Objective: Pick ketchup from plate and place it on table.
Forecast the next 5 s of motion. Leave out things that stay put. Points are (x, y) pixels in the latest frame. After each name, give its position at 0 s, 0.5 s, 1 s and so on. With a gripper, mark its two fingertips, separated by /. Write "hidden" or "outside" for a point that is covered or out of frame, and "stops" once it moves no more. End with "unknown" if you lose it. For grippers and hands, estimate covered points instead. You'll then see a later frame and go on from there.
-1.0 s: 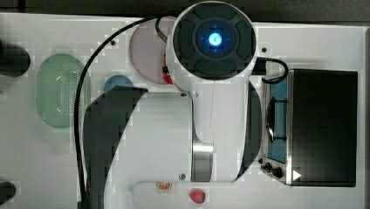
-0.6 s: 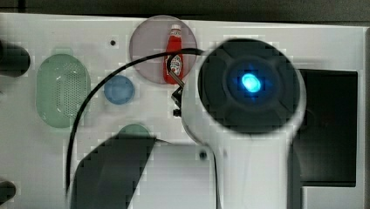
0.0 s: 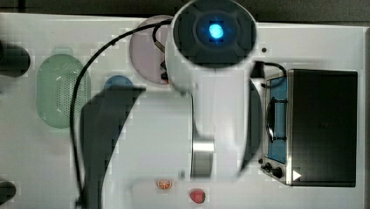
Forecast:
red ketchup bottle: (174, 57) (174, 57) (174, 57) (174, 57) (174, 56) (172, 54) (173, 45) (177, 45) (184, 52) (194, 74) (200, 107)
gripper: (207, 105)/(177, 79) (197, 89)/(170, 73) (193, 69)/(165, 63) (192, 69)/(167, 65) (188, 68)/(165, 66) (184, 69)/(164, 67) (183, 59)/(166, 57) (185, 53)/(165, 50) (191, 60)/(167, 54) (207, 103)/(184, 95) (208, 126)/(190, 118)

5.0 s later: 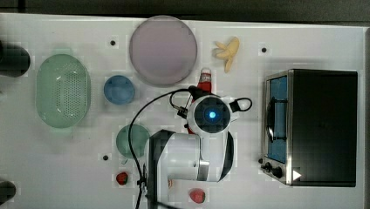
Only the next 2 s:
red ketchup bottle: (201, 106) (194, 114) (193, 117) stops
gripper: (208, 124)/(190, 117) (205, 132)/(183, 123) (210, 118)/(186, 104) (216, 106)/(187, 85) (221, 112)/(190, 84)

